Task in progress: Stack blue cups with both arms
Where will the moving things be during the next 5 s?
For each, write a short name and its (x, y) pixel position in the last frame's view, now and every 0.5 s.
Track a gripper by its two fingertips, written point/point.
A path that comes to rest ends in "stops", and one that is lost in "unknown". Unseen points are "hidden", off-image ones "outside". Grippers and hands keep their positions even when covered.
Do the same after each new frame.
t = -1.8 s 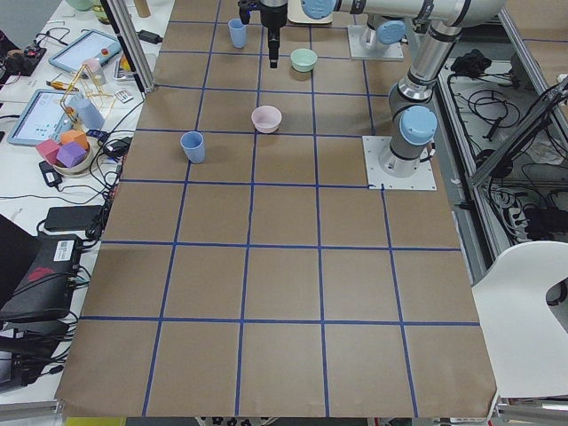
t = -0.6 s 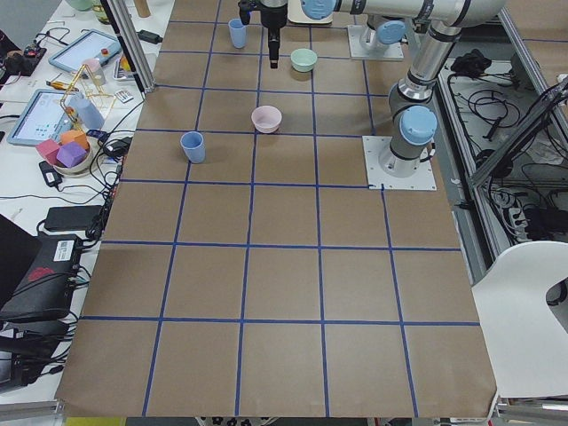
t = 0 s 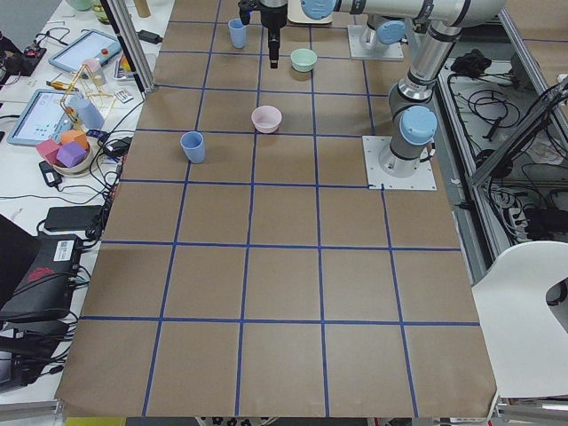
blue cup: (193, 147) (193, 147) (193, 147) (193, 147) (193, 147) (193, 147) (193, 147) (193, 147) (193, 145) (195, 134) (205, 112)
robot's left gripper: (274, 70)/(274, 53) (274, 70)/(274, 53) (274, 70)/(274, 52) (274, 71)/(274, 54) (243, 93)/(245, 76) (199, 120)/(204, 104) (187, 132)/(193, 115) (192, 139)/(198, 124) (196, 136)/(197, 134) (197, 125)/(197, 124) (205, 91)/(205, 90)
robot's right gripper: outside outside outside outside outside (277, 0)/outside (274, 3)/outside (270, 4)/outside (268, 3)/outside (265, 1)/outside (262, 3)/outside

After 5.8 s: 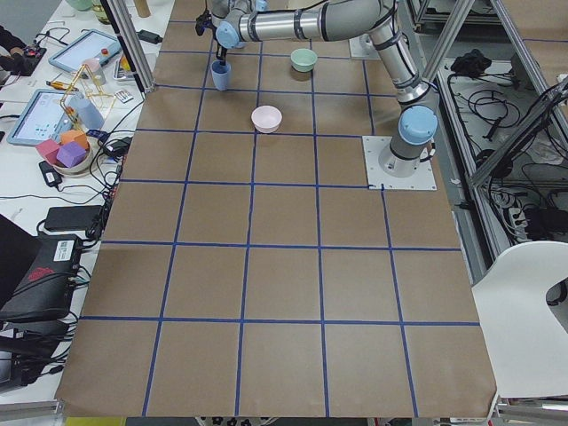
blue cup: (237, 33) (237, 33) (237, 33) (237, 33) (240, 33) (242, 34) (242, 27) (239, 24) (234, 27) (230, 35) (225, 44)
robot's left gripper: (222, 66)/(223, 65) (225, 69)/(226, 66) (227, 65)/(231, 51) (255, 44)/(258, 30) (287, 48)/(289, 35) (285, 62)/(285, 48) (266, 63)/(267, 47) (263, 59)/(264, 42) (267, 60)/(268, 43) stops
robot's right gripper: (250, 2)/outside (244, 8)/outside (242, 18)/(240, 7) (243, 24)/(241, 15) (244, 26)/(243, 21) (244, 25)/(243, 24) (243, 16)/(243, 16) (239, 6)/(239, 6) (242, 19)/(242, 18) (239, 28)/(239, 28) (229, 36)/(229, 35)

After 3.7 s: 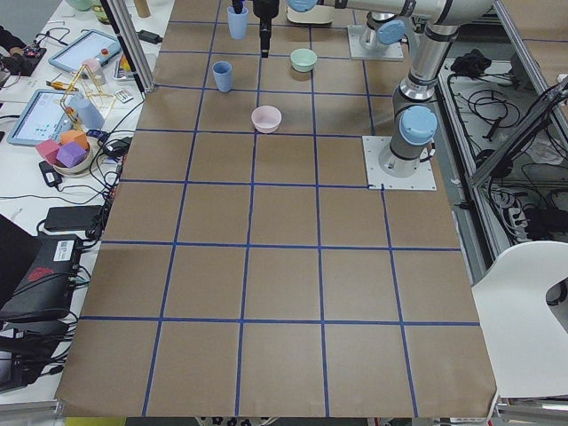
blue cup: (237, 22) (232, 31) (228, 39) (223, 48) (222, 51) (221, 54) (221, 58) (221, 64) stops
robot's right gripper: (239, 11)/(239, 11) (243, 23)/(243, 23) (233, 31)/(233, 31) (227, 38)/(227, 38) (227, 42)/(227, 41) (226, 44)/(226, 44) (225, 45)/(225, 45) (224, 47)/(226, 43) (223, 39)/(227, 30) (236, 15)/(237, 4) outside

